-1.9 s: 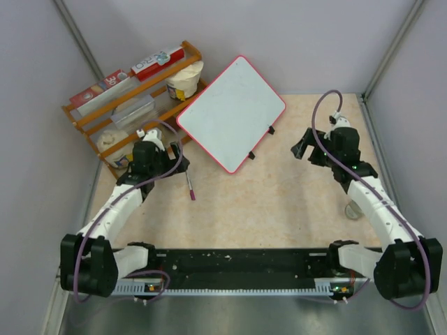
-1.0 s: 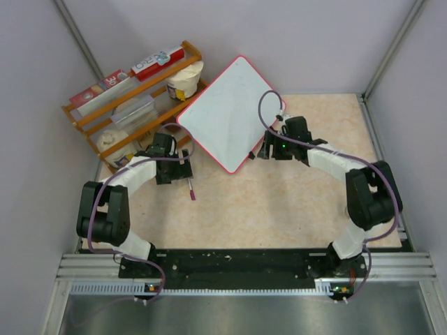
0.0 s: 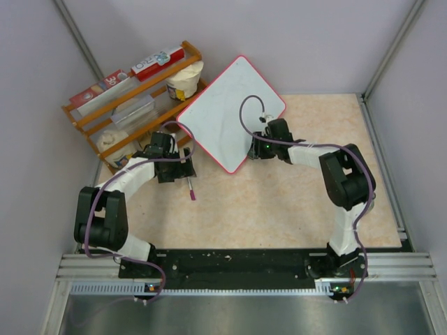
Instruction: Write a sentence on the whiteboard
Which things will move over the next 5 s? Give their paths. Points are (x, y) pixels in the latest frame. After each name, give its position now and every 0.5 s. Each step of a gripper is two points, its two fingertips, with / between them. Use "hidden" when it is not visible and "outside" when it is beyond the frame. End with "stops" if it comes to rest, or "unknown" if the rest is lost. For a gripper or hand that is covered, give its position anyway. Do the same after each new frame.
red-framed whiteboard: (233, 114) (235, 118) (237, 121) (240, 127) (241, 133) (241, 133) (241, 133) (241, 133) (241, 132) (239, 130) (238, 129)
white marker with magenta cap: (190, 185) (190, 185) (190, 185) (190, 185) (190, 185) (189, 185) (186, 185) (185, 188) (184, 195) stops
robot's left gripper: (175, 180)/(195, 176) (175, 180)/(195, 176) (174, 186)/(194, 182) (174, 190)/(194, 185) (172, 191)/(192, 186) (175, 193)/(194, 190) (184, 189)/(188, 189) (185, 193)/(185, 193) (185, 199)/(185, 199) stops
robot's right gripper: (248, 155)/(255, 154) (247, 153)/(250, 153) (249, 157)/(251, 157) (244, 172)/(246, 172) (237, 180)/(246, 179) (256, 173)/(267, 172) (261, 173)/(273, 173) (264, 171)/(281, 170) (268, 168)/(279, 168) (268, 164)/(274, 163) (267, 162)/(280, 162)

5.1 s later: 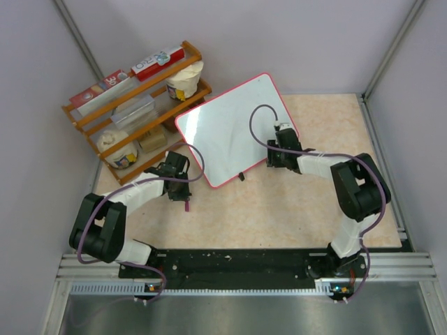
red-framed whiteboard: (237, 129) (235, 128) (236, 131) (245, 141) (255, 154) (260, 165) stops
white marker with magenta cap: (186, 195) (186, 195) (186, 196) (187, 195) (186, 196) (186, 196) (186, 190) (195, 177) (215, 170) (225, 176) (227, 176)
robot's left gripper: (187, 199)/(187, 199) (187, 199)/(187, 199) (188, 200)/(188, 200) (188, 200)/(188, 200) (187, 201)/(187, 201) (187, 200)/(187, 200) (185, 199)/(185, 199) (194, 184)/(194, 184) (213, 181)/(213, 181) (222, 187)/(222, 187) (224, 187)/(224, 187)
robot's right gripper: (268, 161)/(277, 160) (268, 162)/(270, 162) (266, 170)/(267, 169) (273, 181)/(275, 181) (275, 200)/(277, 200) (282, 213)/(284, 213) (277, 213)/(297, 216) (262, 191)/(279, 188) (235, 169)/(240, 168) (228, 158)/(229, 158) (228, 159)/(228, 159)

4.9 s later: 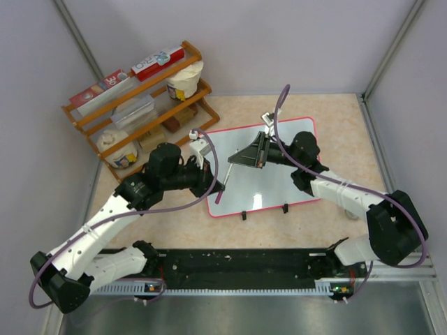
white marker with magenta cap: (226, 177) (229, 174) (259, 144) (282, 131) (289, 127) (291, 125) (289, 122) (285, 115) (281, 114) (251, 112) (238, 128)
robot's left gripper: (224, 187)/(224, 187) (212, 168)/(224, 175) (231, 151)/(246, 154) (262, 142)/(270, 138) (283, 139)/(289, 131) (289, 131)/(292, 124) (291, 126)/(293, 122) (292, 116)/(292, 116) (284, 110)/(284, 110) (255, 112)/(255, 112) (242, 131)/(242, 131)
robot's right gripper: (228, 159)/(228, 159) (232, 156)/(232, 156) (270, 129)/(270, 129) (298, 120)/(299, 120) (303, 118)/(304, 117) (304, 124)/(304, 124) (302, 127)/(302, 127) (294, 131)/(294, 131) (274, 145)/(287, 141) (270, 145)/(285, 136) (252, 146)/(256, 137)

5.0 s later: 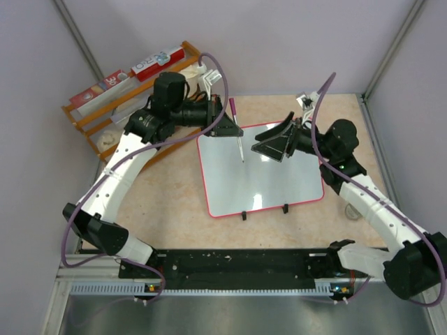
white marker with magenta cap: (237, 130) (242, 142) (242, 142) (245, 138) (248, 134) (251, 130) (267, 121) (271, 120) (271, 122) (265, 128) (265, 134)
robot's left gripper: (242, 132)/(242, 132) (246, 145)/(246, 145) (246, 145)/(247, 145) (245, 139)/(245, 139) (243, 137)/(244, 138) (236, 133)/(245, 137) (252, 141)/(259, 145) (266, 144)/(267, 145) (265, 147)/(265, 147) (258, 153)/(258, 153) (257, 159)/(257, 159)
robot's right gripper: (252, 146)/(255, 137) (238, 151)/(237, 148) (236, 153)/(235, 152) (237, 152)/(234, 148) (236, 151)/(236, 151) (239, 145)/(239, 145) (257, 132)/(257, 132) (260, 130)/(261, 130) (263, 130)/(266, 129) (269, 129)/(273, 124) (262, 139)/(259, 135)

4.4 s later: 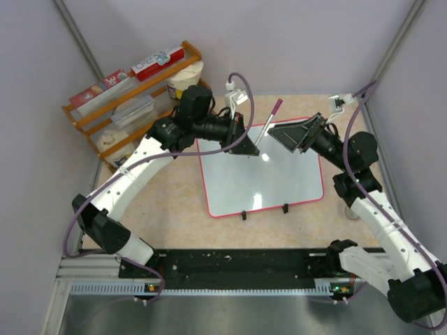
white marker with magenta cap: (265, 128) (265, 133) (264, 139) (264, 143) (263, 144) (263, 145) (263, 146) (274, 147) (287, 155) (285, 169) (285, 173)
robot's left gripper: (258, 152)/(258, 152) (257, 158)/(257, 158) (254, 163)/(254, 164) (253, 167)/(253, 167) (252, 168)/(252, 168) (252, 169)/(252, 169) (243, 155)/(251, 167) (215, 142)/(229, 151) (197, 157)/(212, 157) (192, 163)/(208, 162) (189, 164)/(206, 164)
robot's right gripper: (269, 128)/(275, 125) (262, 137)/(259, 133) (262, 143)/(260, 141) (261, 145)/(259, 144) (261, 146)/(259, 144) (260, 145)/(260, 145) (259, 145)/(259, 145) (270, 145)/(270, 145) (285, 153)/(285, 153) (282, 170)/(282, 170) (283, 172)/(283, 172)

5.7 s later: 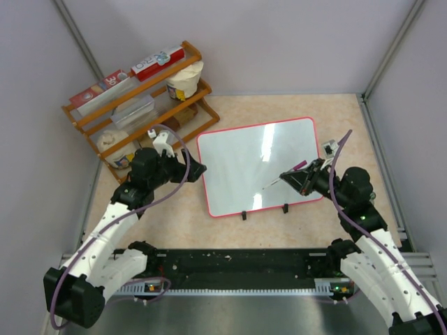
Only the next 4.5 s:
white marker with magenta cap: (284, 175) (284, 175) (284, 176) (284, 176) (282, 174) (278, 171) (271, 163) (263, 156) (255, 142) (250, 133)
robot's left gripper: (187, 167)/(205, 167) (189, 169)/(207, 170) (186, 166)/(205, 166) (187, 168)/(206, 166) (198, 165)/(209, 163) (206, 167)/(212, 168) (212, 174)/(214, 173) stops
robot's right gripper: (282, 174)/(282, 173) (281, 174)/(281, 174) (282, 175)/(283, 175) (282, 174)/(282, 174) (279, 173)/(280, 173) (277, 171)/(278, 171) (271, 169)/(272, 169) (261, 158)/(261, 158) (252, 142)/(252, 142) (244, 133)/(245, 133)

